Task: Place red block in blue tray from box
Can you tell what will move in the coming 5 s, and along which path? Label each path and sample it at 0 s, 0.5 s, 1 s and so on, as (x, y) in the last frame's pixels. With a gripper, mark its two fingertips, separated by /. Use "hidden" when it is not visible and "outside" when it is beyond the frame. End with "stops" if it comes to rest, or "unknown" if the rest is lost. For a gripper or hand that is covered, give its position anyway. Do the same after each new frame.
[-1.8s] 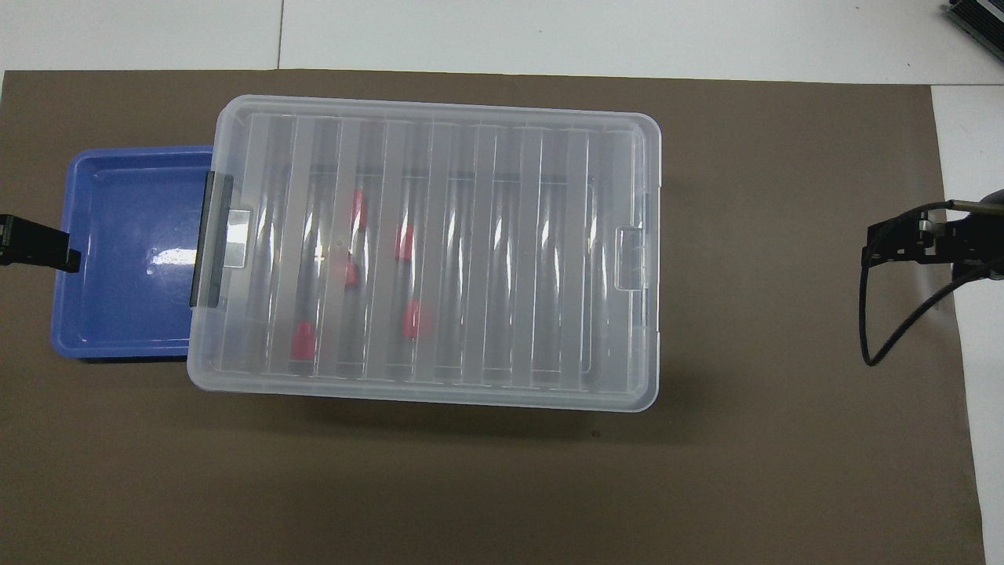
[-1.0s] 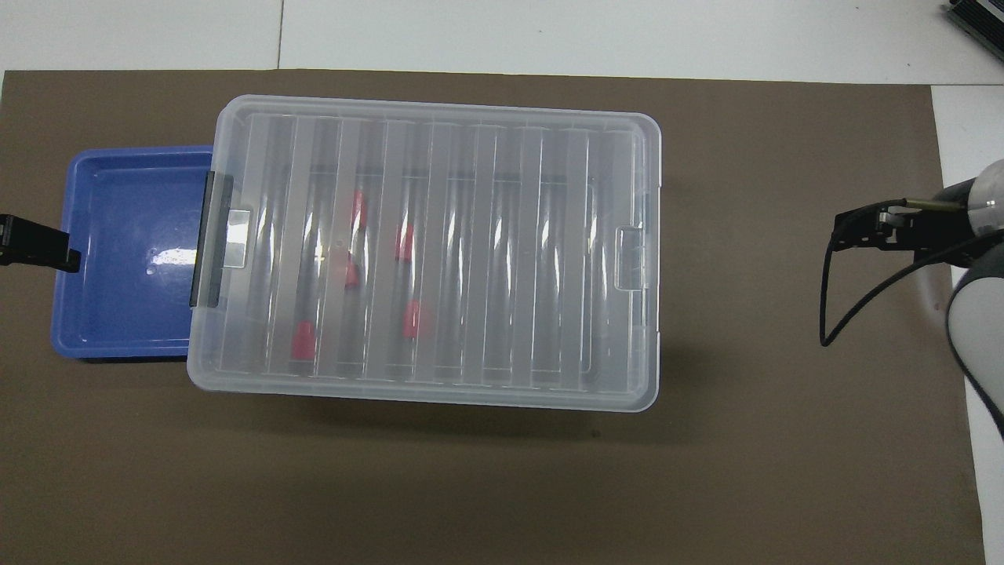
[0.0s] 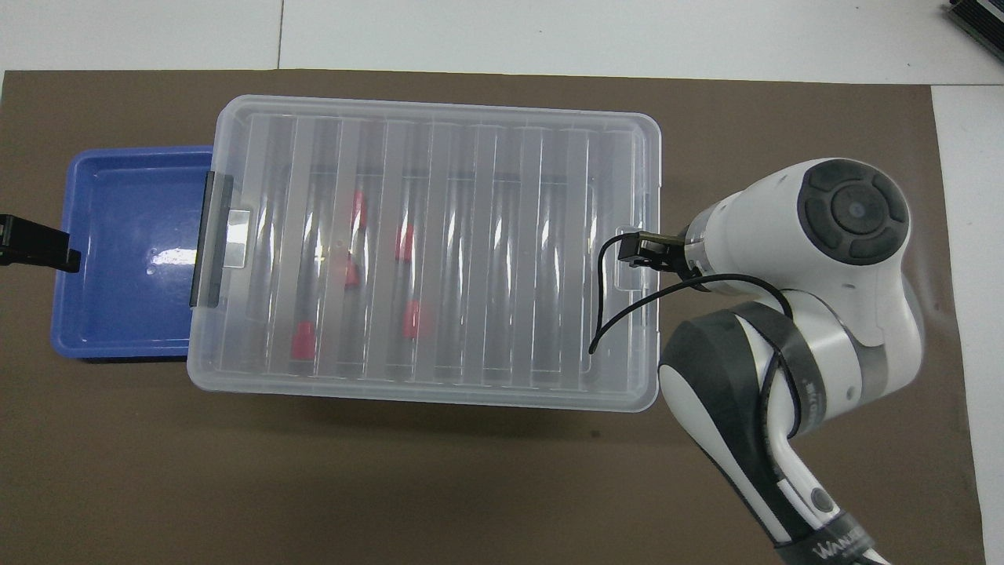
clear plastic lid: (430, 253) (449, 253) (471, 254) (526, 254) (578, 255) (609, 256) (615, 256) (621, 256) stops
robot's left gripper: (67, 260)/outside (67, 260)/outside (67, 260)/outside (67, 260)/outside (67, 260)/outside (88, 257)/outside (229, 228)/(145, 247) (319, 248)/(251, 259) (351, 254)/(292, 263) (365, 262)/(310, 268) (365, 266)/(314, 271)
robot's right gripper: (700, 277)/(635, 262) (701, 298)/(636, 288) (747, 290)/(682, 290) (798, 279)/(735, 287) (848, 274)/(787, 289) (876, 271)/(816, 288) (880, 271)/(820, 288) (889, 272)/(829, 288) (894, 270)/(830, 280) (889, 259)/(810, 255) (906, 252)/(822, 239)

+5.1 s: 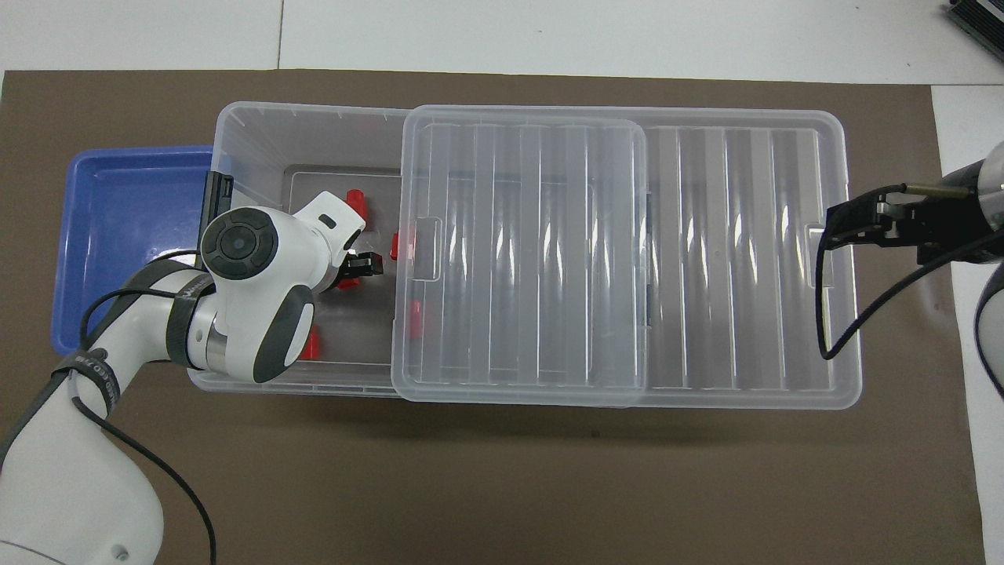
clear plastic lid: (624, 256) (624, 256) (624, 256) (624, 256) (624, 256) (624, 256) (624, 256) (595, 256) (542, 257) (506, 256) (497, 256)
red block: (345, 270) (337, 268) (301, 254) (151, 245) (113, 249) (101, 257) (128, 268) (146, 272) stops
robot's left gripper: (365, 266)/(315, 271) (348, 269)/(328, 271) (297, 244)/(272, 248) (97, 243)/(67, 245) (52, 241)/(26, 240) (113, 264)/(90, 263) (141, 271)/(119, 271) (152, 274)/(131, 273) (159, 271)/(123, 271) (163, 257)/(102, 253) (145, 251)/(75, 243)
robot's right gripper: (913, 254)/(828, 240) (919, 271)/(834, 257) (917, 278)/(833, 264) (916, 277)/(832, 263) (888, 261)/(850, 252) (883, 250)/(882, 250) (856, 261)/(856, 260) (833, 260)/(833, 260) (768, 261)/(768, 261) (730, 266)/(730, 266) (700, 273)/(699, 273)

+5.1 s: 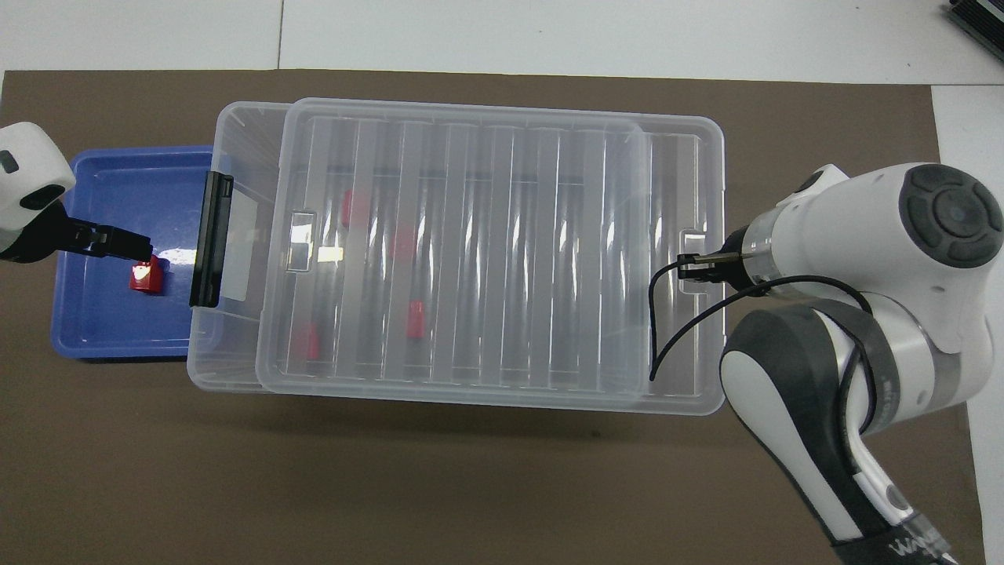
clear plastic lid: (497, 256) (497, 256) (480, 255) (454, 254) (444, 254) (433, 253) stops
robot's left gripper: (141, 250)/(69, 240) (154, 251)/(80, 237) (119, 259)/(39, 245) (117, 263)/(36, 249) (80, 286)/outside stops
robot's right gripper: (696, 273)/(695, 273) (736, 252)/(736, 252) (711, 259)/(711, 259) (680, 265)/(679, 265) (666, 270)/(666, 270) (685, 269)/(684, 269) (804, 275)/(773, 271) (915, 260)/(834, 244) (952, 260)/(866, 241) (944, 269)/(859, 256) (943, 269)/(858, 256)

